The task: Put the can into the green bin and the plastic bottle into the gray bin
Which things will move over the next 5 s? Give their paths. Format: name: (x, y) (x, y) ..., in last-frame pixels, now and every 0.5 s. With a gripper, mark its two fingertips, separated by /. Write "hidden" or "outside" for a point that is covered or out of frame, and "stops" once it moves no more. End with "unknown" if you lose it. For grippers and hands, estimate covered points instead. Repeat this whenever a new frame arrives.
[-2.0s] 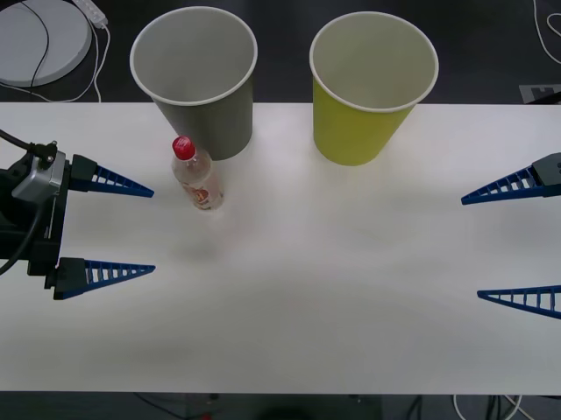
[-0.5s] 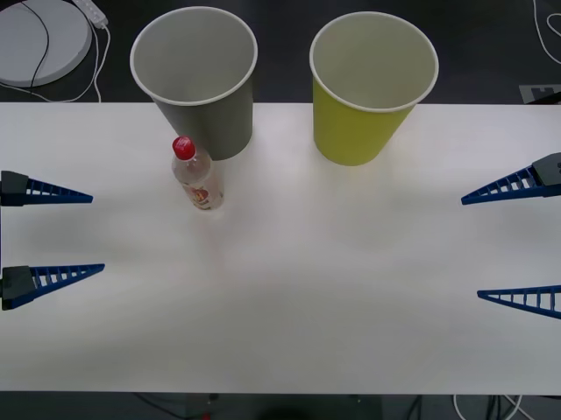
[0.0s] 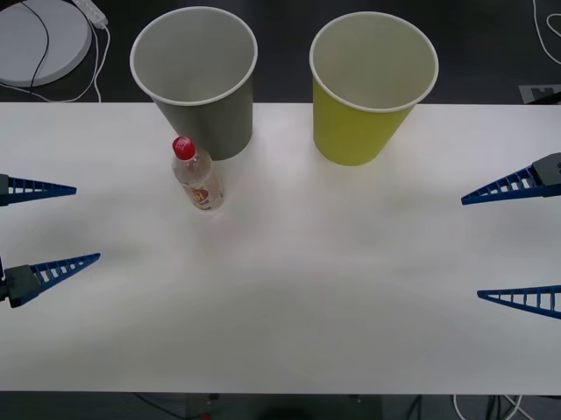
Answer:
robot's left gripper: (98, 255)/(77, 194) (99, 243)/(67, 189) (105, 242)/(67, 191) (128, 235)/(89, 189) (151, 226)/(110, 183) (166, 217)/(127, 177) (179, 211)/(139, 173) (186, 203)/(147, 165) (201, 198)/(163, 162) (211, 192)/(172, 155) (220, 188)/(183, 151)

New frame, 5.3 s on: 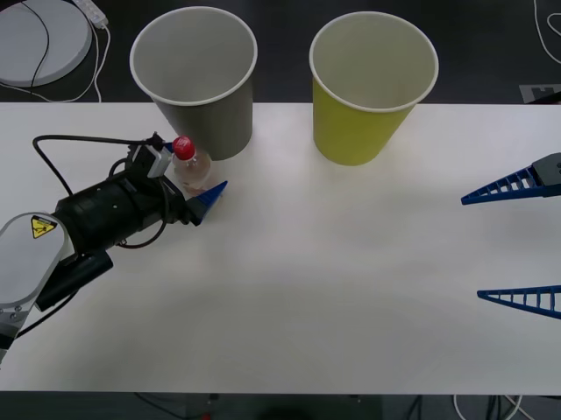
clear plastic bottle with red cap: (197, 176) (198, 175) (198, 175) (199, 175) (193, 179) (180, 182) (162, 183) (131, 177) (104, 168) (79, 158) (54, 148)
robot's left gripper: (225, 184)/(188, 147) (228, 181)/(192, 145) (218, 171)/(207, 160) (217, 170)/(210, 163) (212, 174)/(205, 167) (199, 177)/(191, 170) (186, 178)/(178, 170) (156, 174)/(148, 165) (121, 158)/(112, 150) (104, 153)/(94, 144) (83, 143)/(74, 134)

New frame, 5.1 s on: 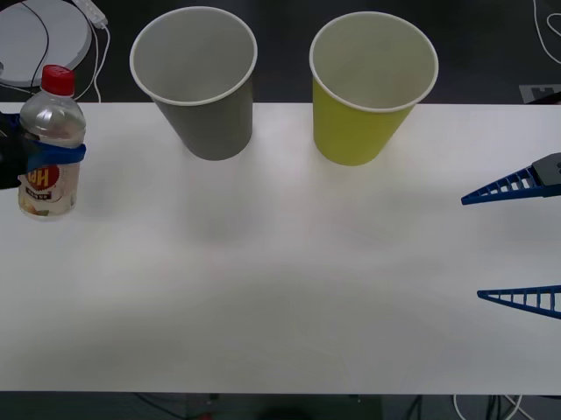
clear plastic bottle with red cap: (51, 147) (44, 126) (50, 105) (55, 80) (74, 52) (86, 27) (112, 18) (137, 8) (161, 4) (173, 35) (185, 66)
robot's left gripper: (81, 141)/(72, 132) (76, 124)/(68, 116) (84, 105)/(76, 96) (91, 82)/(84, 73) (111, 56)/(104, 47) (120, 35)/(114, 26) (144, 19)/(138, 10) outside outside outside (228, 11)/outside

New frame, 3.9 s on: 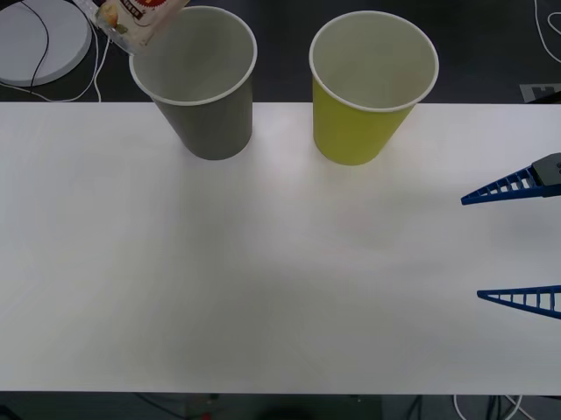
clear plastic bottle with red cap: (160, 0) (171, 31) (183, 62) (194, 91) (185, 90) stops
robot's left gripper: outside outside (227, 8)/outside (229, 13)/outside (221, 12)/outside (194, 24)/outside (159, 43)/outside (140, 75)/(111, 28) (120, 118)/(102, 69) (107, 163)/(99, 106) (90, 213)/(89, 146)

